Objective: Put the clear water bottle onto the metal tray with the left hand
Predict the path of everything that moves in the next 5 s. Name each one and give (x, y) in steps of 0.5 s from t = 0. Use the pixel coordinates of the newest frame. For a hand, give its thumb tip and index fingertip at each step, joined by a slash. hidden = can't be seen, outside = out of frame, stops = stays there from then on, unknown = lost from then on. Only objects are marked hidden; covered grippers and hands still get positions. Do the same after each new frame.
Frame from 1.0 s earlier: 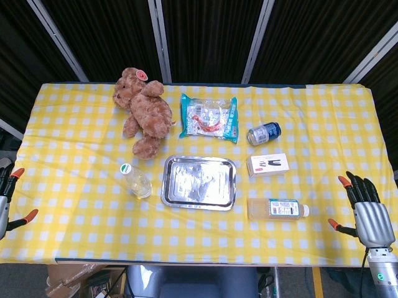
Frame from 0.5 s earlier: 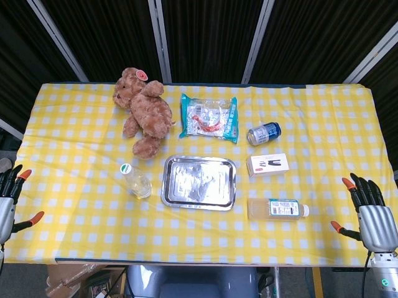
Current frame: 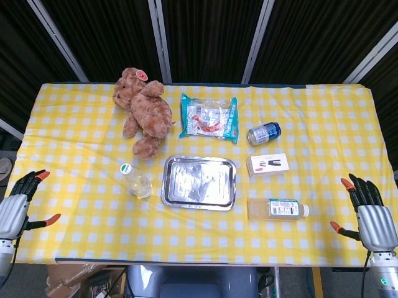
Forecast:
clear water bottle: (137, 183) (137, 183) (137, 183) (137, 183) (133, 180) (143, 176) (135, 172) (130, 174) (138, 172) (127, 171) (125, 171)
left hand: (60, 214)/(50, 173) (104, 206)/(101, 168) (127, 201)/(123, 165) (142, 196)/(139, 165) (140, 188)/(140, 169) (153, 185)/(155, 166) (146, 183)/(148, 162) (140, 184)/(141, 165) (148, 184)/(150, 163) (142, 183)/(144, 157) (134, 181)/(134, 163)
right hand: (330, 222)/(341, 179) (329, 221)/(340, 178) (328, 222)/(338, 179) (326, 222)/(336, 179) (326, 222)/(336, 179) (325, 222)/(335, 179) (325, 222)/(334, 179) stops

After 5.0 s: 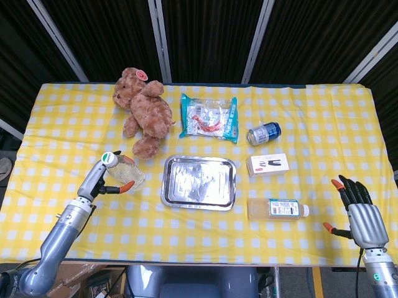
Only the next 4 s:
clear water bottle: (125, 171) (166, 174) (171, 175) (105, 165) (140, 174) (182, 179) (195, 177) (196, 178) (195, 180)
left hand: (134, 181)/(134, 163) (174, 185)/(176, 166) (180, 185)/(181, 166) (116, 174)/(115, 156) (149, 183)/(148, 164) (189, 186)/(188, 167) (201, 183)/(199, 164) (203, 189)/(202, 166) (201, 196)/(201, 166)

